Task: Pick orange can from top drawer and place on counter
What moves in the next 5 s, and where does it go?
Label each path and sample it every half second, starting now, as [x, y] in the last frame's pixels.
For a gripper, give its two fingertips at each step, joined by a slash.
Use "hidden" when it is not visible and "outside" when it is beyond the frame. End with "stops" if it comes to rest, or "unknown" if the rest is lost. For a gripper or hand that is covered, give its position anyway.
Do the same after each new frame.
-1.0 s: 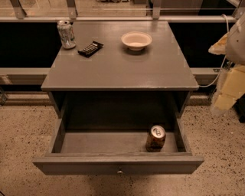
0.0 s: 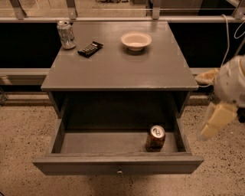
orange can: [156, 139] [156, 139] [156, 139] [156, 139] [156, 139] [156, 139] [156, 139] [156, 138] [155, 136] [155, 121] [161, 96]
robot gripper with yellow fingers: [196, 78]/[200, 137] [190, 95]/[189, 148] [184, 111]/[179, 158] [182, 110]/[176, 157] [174, 111]/[166, 151] [166, 112]/[157, 147] [163, 114]/[154, 147] [158, 119]/[150, 144] [154, 122]/[149, 140] [156, 105]/[151, 124] [159, 78]/[155, 100]

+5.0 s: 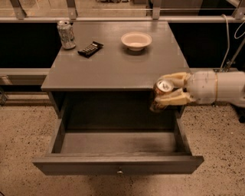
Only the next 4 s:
orange can: [161, 96] [170, 70] [172, 62] [171, 63] [169, 64] stops
robot gripper with yellow fingers: [159, 78]/[155, 100] [169, 52]/[165, 75] [172, 45]/[167, 65] [170, 47]/[164, 64] [169, 49]/[162, 62] [169, 49]/[160, 65] [169, 48]/[159, 69] [176, 44]/[163, 70] [194, 33]/[178, 67]

